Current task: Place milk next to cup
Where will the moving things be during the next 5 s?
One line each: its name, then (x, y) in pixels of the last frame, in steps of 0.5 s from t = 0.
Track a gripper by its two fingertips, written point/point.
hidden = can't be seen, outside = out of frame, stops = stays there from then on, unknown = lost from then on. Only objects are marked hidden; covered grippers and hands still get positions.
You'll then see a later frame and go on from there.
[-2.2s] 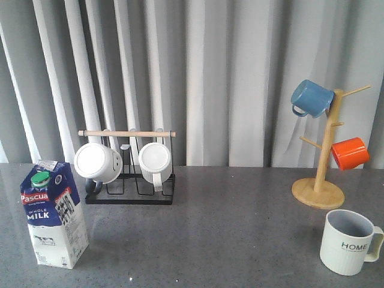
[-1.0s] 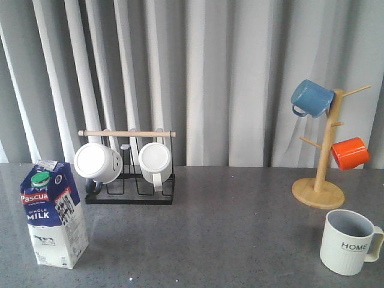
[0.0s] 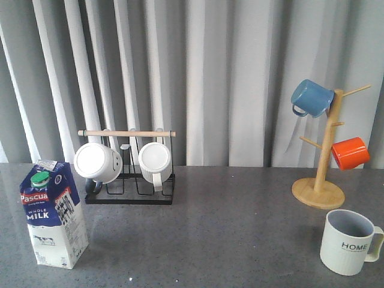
white HOME mug: (349, 242) (349, 242) (349, 242) (349, 242) (349, 242) (349, 242) (349, 242) (349, 242) (354, 244) (348, 233) (309, 223)
robot's left gripper: outside outside outside/(2, 162) stops
robot's right gripper: outside outside outside outside outside outside outside outside outside (379, 243)/(381, 243) (332, 231)/(334, 231)

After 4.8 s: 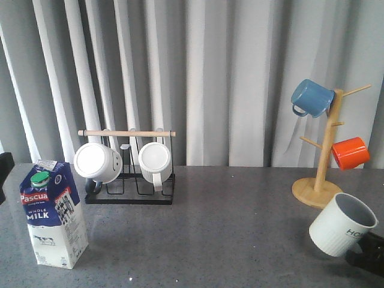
white HOME mug: (344, 226) (267, 220) (217, 227) (210, 238) stops
robot's left gripper: outside/(3, 163) outside/(3, 163) outside/(3, 163) outside/(3, 163) outside/(3, 163) outside/(3, 163) outside/(3, 163) outside/(3, 163) outside/(3, 163) outside/(3, 165) outside/(35, 141)
robot's right gripper: (368, 239)/(370, 239) (281, 229)/(283, 229) (243, 243)/(244, 243) (235, 247)/(245, 246) (238, 250)/(252, 248) (278, 203)/(294, 198) (379, 160)/outside outside outside stops

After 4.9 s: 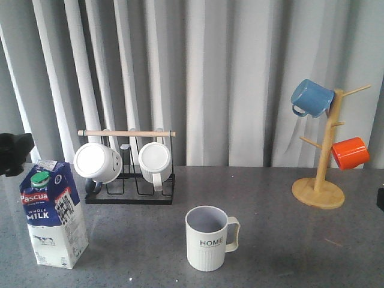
blue and white milk carton: (55, 215) (55, 215) (55, 215) (55, 215) (57, 204) (60, 193) (81, 182) (129, 170) (145, 202) (150, 210) (152, 211)
robot's left gripper: outside/(27, 144) (20, 163)/(60, 159) (28, 174)/(66, 171) (38, 179)/(66, 176) (43, 179)/(61, 177) (34, 165)/(54, 163) (76, 144)/(94, 144) (112, 128)/(131, 126) (130, 173)/(149, 171) (143, 174)/(162, 173) (149, 179)/(168, 178)

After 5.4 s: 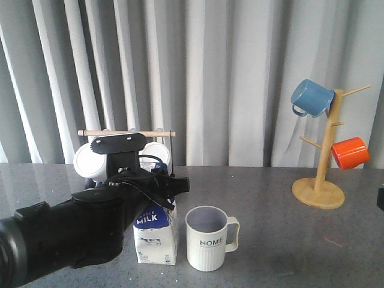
robot's left gripper: (147, 179)/(166, 178) (149, 180)/(168, 178) (147, 180)/(170, 177) (140, 181)/(177, 177) (135, 128)/(144, 128) (139, 94)/(139, 94) (168, 101)/(168, 101) (102, 189)/(102, 189) outside outside outside

